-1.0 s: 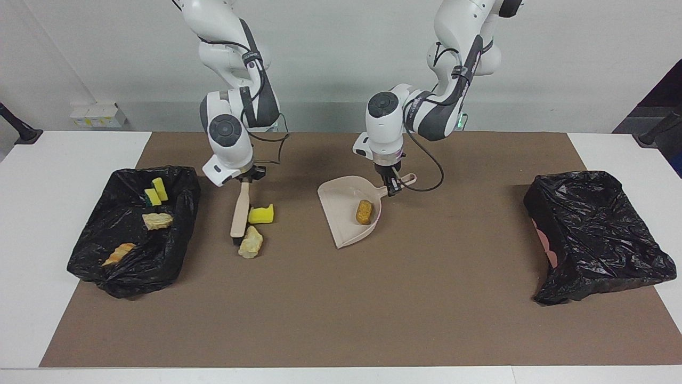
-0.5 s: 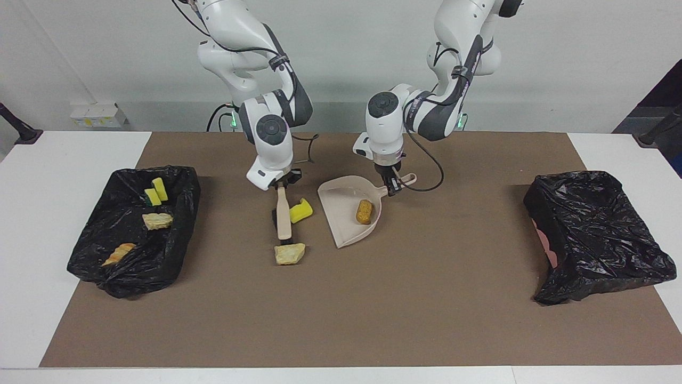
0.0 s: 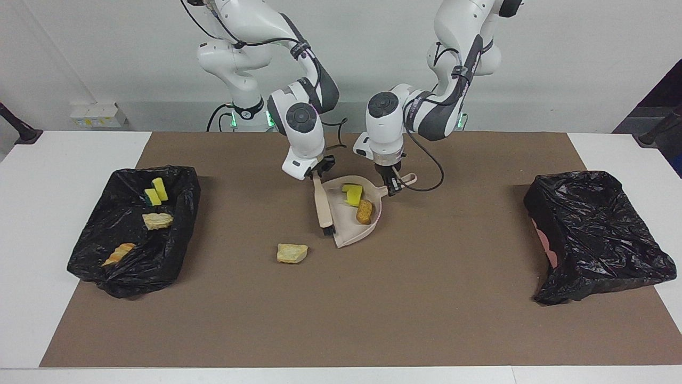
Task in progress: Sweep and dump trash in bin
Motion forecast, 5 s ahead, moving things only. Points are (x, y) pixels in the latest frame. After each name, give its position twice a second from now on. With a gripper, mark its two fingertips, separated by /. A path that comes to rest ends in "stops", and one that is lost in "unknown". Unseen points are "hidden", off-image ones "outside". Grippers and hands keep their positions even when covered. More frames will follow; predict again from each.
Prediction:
beige hand brush: (323, 205) (269, 228) (254, 247) (280, 253) (338, 219) (313, 209) (328, 197) (341, 181) (354, 166) (355, 162) (355, 160)
beige dustpan: (354, 208) (354, 208) (354, 208) (354, 208) (354, 208) (364, 208) (391, 207) (469, 199) (549, 191) (614, 196) (641, 205)
yellow sponge piece: (353, 194) (353, 194) (353, 194) (353, 194) (353, 194) (363, 194) (391, 194) (465, 185) (541, 176) (605, 181) (622, 190)
pale bread chunk: (292, 253) (292, 253) (292, 253) (300, 249) (357, 221) (360, 222) (386, 222) (470, 214) (554, 206) (620, 210) (630, 221)
brown nugget: (364, 211) (364, 211) (364, 211) (364, 211) (369, 209) (376, 211) (404, 212) (487, 204) (571, 195) (640, 197) (652, 206)
robot's left gripper: (388, 188)/(391, 195) (388, 188)/(391, 195) (388, 188)/(392, 195) (388, 188)/(392, 195) (389, 188)/(392, 195) (399, 192)/(402, 199) (438, 190)/(441, 198) (507, 181)/(512, 189) (598, 170)/(606, 178) (678, 168)/outside outside
robot's right gripper: (318, 175)/(325, 173) (259, 199)/(268, 199) (244, 230)/(252, 228) (291, 211)/(298, 208) (310, 197)/(316, 193) (289, 182)/(296, 179) (319, 164)/(327, 163) (348, 144)/(355, 143) (347, 141)/(361, 141) (341, 140)/(368, 141) (301, 151)/(331, 147)

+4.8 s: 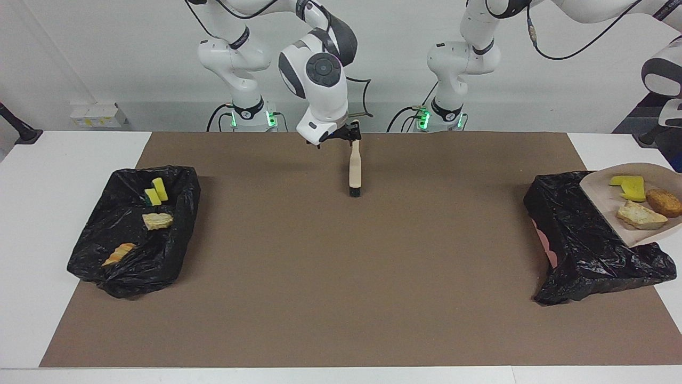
beige dustpan: (638, 202) (646, 209) (653, 199) (640, 191) (598, 199) (495, 231) (420, 260) (381, 260) (359, 263) (353, 263) (353, 263)
yellow sponge piece: (630, 187) (609, 196) (598, 198) (594, 198) hidden (594, 198) stops
pale bread chunk: (640, 215) (614, 229) (600, 238) (598, 239) hidden (598, 239) stops
brown nugget: (664, 202) (635, 214) (606, 219) (602, 220) hidden (602, 220) stops
robot's left gripper: outside outside outside outside (590, 168)/(602, 175) (487, 192)/(498, 195) (413, 217)/(424, 218) (370, 218)/(379, 218) (348, 224)/(357, 224) (344, 224)/(368, 224) (397, 201)/(430, 202)
robot's right gripper: (319, 147)/(349, 145) (277, 153)/(310, 149) (228, 154)/(264, 152) (191, 151)/(231, 152) (152, 141)/(193, 143) (155, 141)/(196, 143) stops

